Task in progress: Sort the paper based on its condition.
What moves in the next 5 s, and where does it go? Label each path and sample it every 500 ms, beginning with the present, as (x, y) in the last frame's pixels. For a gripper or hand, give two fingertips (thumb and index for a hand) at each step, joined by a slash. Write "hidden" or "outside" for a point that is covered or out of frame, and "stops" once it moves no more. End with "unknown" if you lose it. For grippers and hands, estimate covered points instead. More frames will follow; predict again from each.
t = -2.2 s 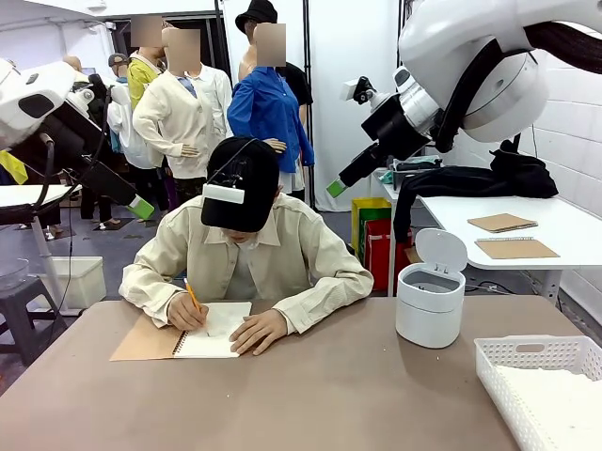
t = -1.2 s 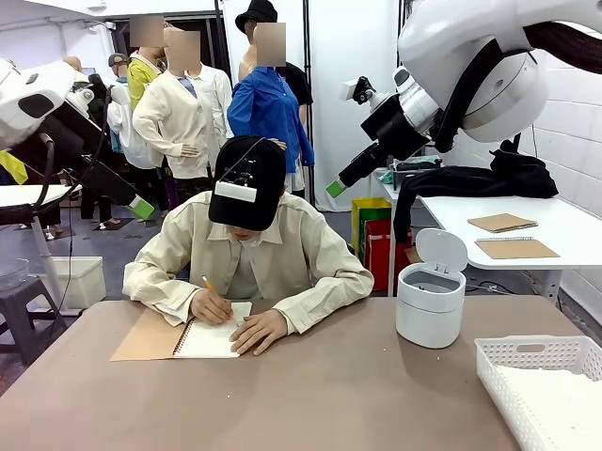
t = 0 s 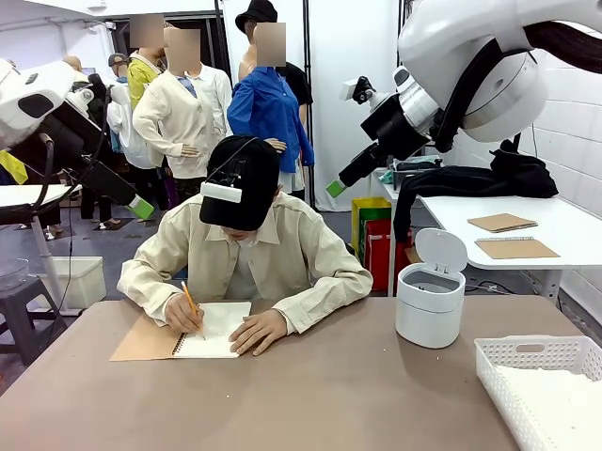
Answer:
white notebook sheet: (214, 330) (214, 330) (214, 330) (214, 330) (214, 330) (214, 330) (214, 330) (214, 329) (214, 327) (213, 321) (210, 309)
orange pencil: (194, 310) (203, 302) (198, 303) (195, 304) (191, 306) (180, 309) (144, 322) (148, 323) (154, 325) stops
hand on the left: (202, 319)/(199, 326) (212, 311)/(210, 318) (205, 313)/(203, 320) (202, 314)/(200, 321) (200, 315)/(197, 322) (188, 318)/(185, 326) (148, 325)/(149, 336) (153, 326)/(154, 339) (160, 328)/(160, 341) (165, 331)/(166, 342) (165, 331)/(166, 342)
hand on the right: (244, 319)/(230, 339) (244, 319)/(230, 339) (244, 319)/(230, 339) (244, 319)/(230, 339) (244, 319)/(230, 339) (240, 320)/(229, 340) (223, 326)/(220, 346) (211, 336)/(207, 354) (216, 334)/(210, 349) (222, 325)/(214, 337) (229, 311)/(219, 326)

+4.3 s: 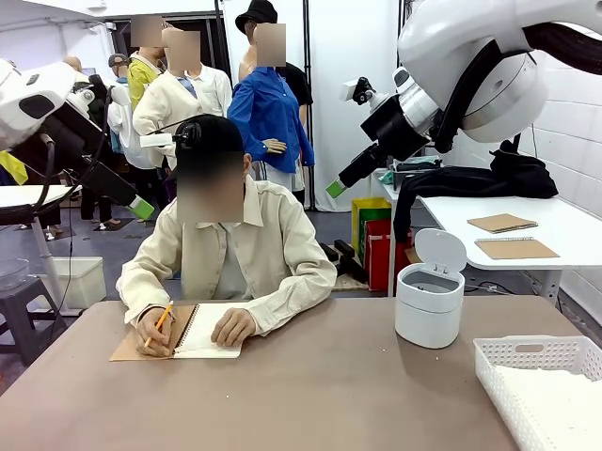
white notebook sheet: (214, 326) (211, 314) (208, 301) (210, 292) (237, 294) (239, 292) (240, 291) (263, 286) (292, 281) (320, 275) (321, 276)
orange pencil: (158, 326) (158, 326) (158, 327) (158, 327) (156, 327) (162, 318) (167, 308) (165, 305) (160, 302) (156, 300) (155, 299)
hand on the left: (165, 331)/(166, 342) (165, 331)/(166, 342) (165, 331)/(166, 343) (164, 331)/(166, 343) (164, 332)/(166, 343) (168, 321)/(169, 332) (173, 311)/(173, 321) (171, 307)/(172, 316) (167, 303)/(168, 313) (163, 300)/(165, 310) (163, 299)/(165, 308)
hand on the right: (219, 330)/(213, 341) (226, 317)/(217, 330) (233, 304)/(222, 320) (242, 290)/(231, 307) (262, 274)/(258, 286) (266, 280)/(257, 291) (270, 286)/(256, 297) (282, 284)/(269, 295) (297, 280)/(285, 291) (311, 276)/(301, 287) (313, 276)/(303, 287)

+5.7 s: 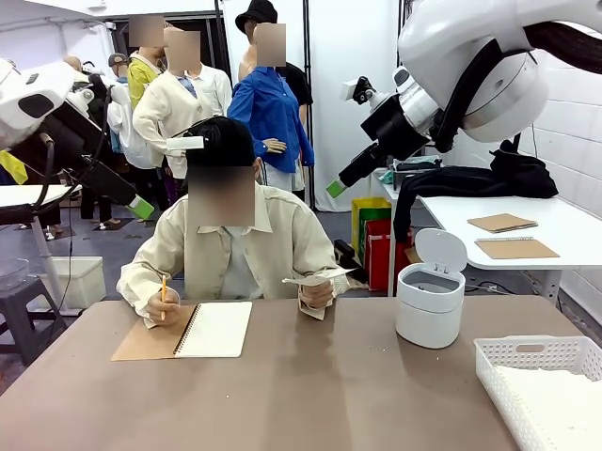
white notebook sheet: (318, 277) (318, 276) (318, 276) (320, 276) (327, 276) (333, 276) (337, 274) (339, 273) (340, 274) (339, 273) (340, 268)
orange pencil: (164, 299) (164, 303) (164, 304) (166, 302) (179, 301) (189, 302) (195, 306) stops
hand on the left: (170, 300)/(176, 307) (171, 303)/(175, 311) (171, 304)/(176, 312) (173, 303)/(177, 311) (186, 306)/(190, 314) (197, 309)/(199, 316) (204, 313)/(203, 320) stops
robot's right gripper: (349, 181)/(330, 193) (354, 205)/(329, 201) (365, 237)/(336, 215) (365, 238)/(336, 215) (377, 267)/(345, 237) (368, 286)/(338, 250) (356, 296)/(334, 257) (354, 294)/(334, 254) (344, 287)/(333, 266) (337, 278)/(337, 277) (336, 275)/(336, 275)

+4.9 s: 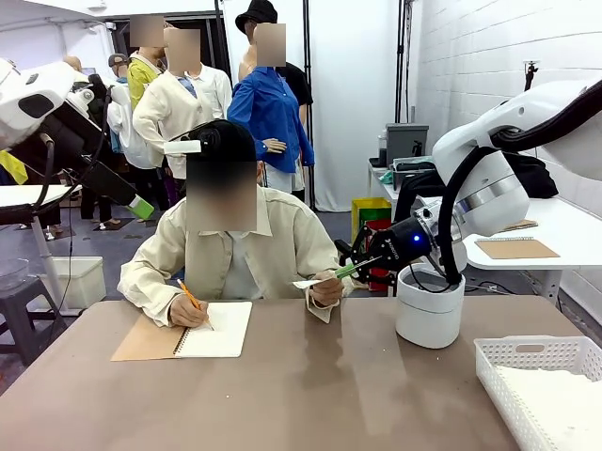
white notebook sheet: (339, 273) (347, 248) (392, 230) (467, 253) (528, 303) (530, 308) (530, 310) (567, 336) (573, 352) (567, 363) (557, 367)
orange pencil: (196, 304) (194, 304) (195, 308) (195, 308) (193, 308) (193, 309) (203, 308) (209, 308) (209, 308) (194, 311) (198, 310)
hand on the left: (206, 310)/(205, 318) (204, 309)/(203, 317) (204, 314)/(202, 321) (205, 314)/(203, 321) (202, 314)/(200, 321) (202, 315)/(199, 322) (213, 314)/(213, 320) (218, 314)/(218, 320) (218, 314)/(218, 320) (204, 316)/(203, 323) (209, 315)/(208, 323)
hand on the right: (316, 275)/(313, 287) (310, 279)/(304, 289) (251, 309)/(247, 324) (242, 320)/(236, 341) stops
robot's right gripper: (337, 277)/(336, 277) (335, 244)/(335, 244) (384, 220)/(384, 220) (467, 237)/(466, 237) (517, 301)/(517, 301) (519, 308)/(519, 308) (522, 309)/(522, 309) (559, 334)/(559, 334) (572, 353)/(572, 353) (568, 363)/(567, 363) (543, 366)/(543, 366)

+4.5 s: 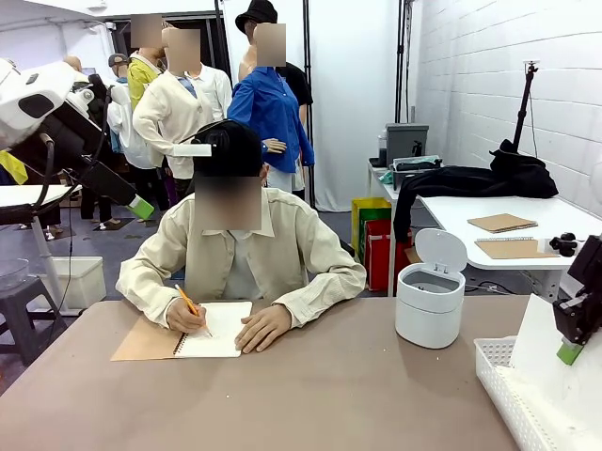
white notebook sheet: (567, 363) (557, 367) (548, 371) (540, 375) (540, 380) stops
orange pencil: (194, 311) (198, 310) (203, 309) (206, 308) (198, 310) (193, 311) (195, 311) (198, 311) (193, 310) (197, 311) (203, 311)
hand on the left: (204, 316)/(203, 323) (209, 315)/(208, 323) (214, 314)/(213, 322) (216, 314)/(216, 322) (209, 315)/(208, 322) (204, 316)/(203, 323) (206, 316)/(205, 324) (208, 317)/(207, 324) (203, 316)/(202, 324) (207, 317)/(206, 324) (214, 316)/(213, 324)
robot's right gripper: (568, 363)/(567, 363) (543, 366)/(543, 366) (540, 371)/(539, 371) (564, 375)/(543, 373) outside/(573, 372) outside/(584, 335) outside/(579, 326) (553, 279)/(518, 295) (439, 223)/(422, 247) (364, 185)/(346, 204) (347, 169)/(326, 187)

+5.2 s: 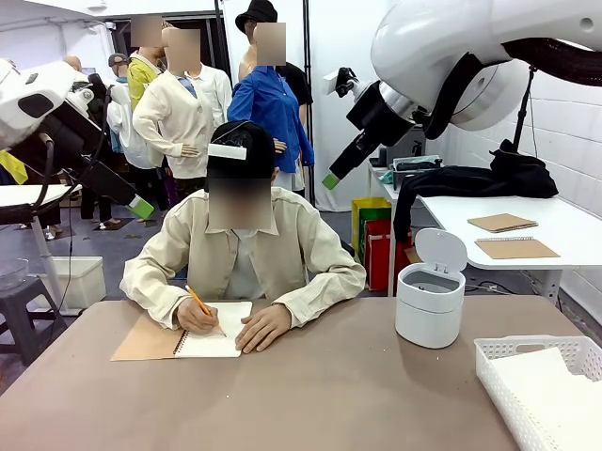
white notebook sheet: (214, 330) (214, 330) (214, 329) (214, 328) (214, 324) (211, 320) (207, 310) (208, 308) (211, 296) (219, 297) (226, 303)
orange pencil: (205, 311) (196, 313) (175, 318) (157, 324) (164, 325) (164, 325) (164, 326) (163, 326) (163, 326) (161, 325) (159, 322)
hand on the left: (215, 316)/(215, 323) (206, 319)/(205, 327) (184, 323)/(184, 332) (164, 327)/(166, 338) (169, 330)/(171, 341) (169, 330)/(172, 340) (170, 330)/(172, 340) (169, 330)/(171, 340) (169, 330)/(170, 340) (167, 328)/(169, 339) (166, 324)/(170, 336)
hand on the right: (242, 320)/(236, 341) (242, 320)/(236, 341) (227, 328)/(221, 346) (208, 334)/(202, 349) (214, 318)/(207, 329) (236, 311)/(223, 325) (236, 303)/(224, 316) (237, 300)/(225, 312) (239, 295)/(225, 306) (245, 299)/(229, 310) (251, 303)/(233, 314)
robot's right gripper: (347, 168)/(326, 185) (346, 168)/(325, 185) (346, 167)/(325, 185) (333, 161)/(307, 176) (331, 170)/(305, 184) (340, 179)/(313, 192) (345, 185)/(317, 199) stops

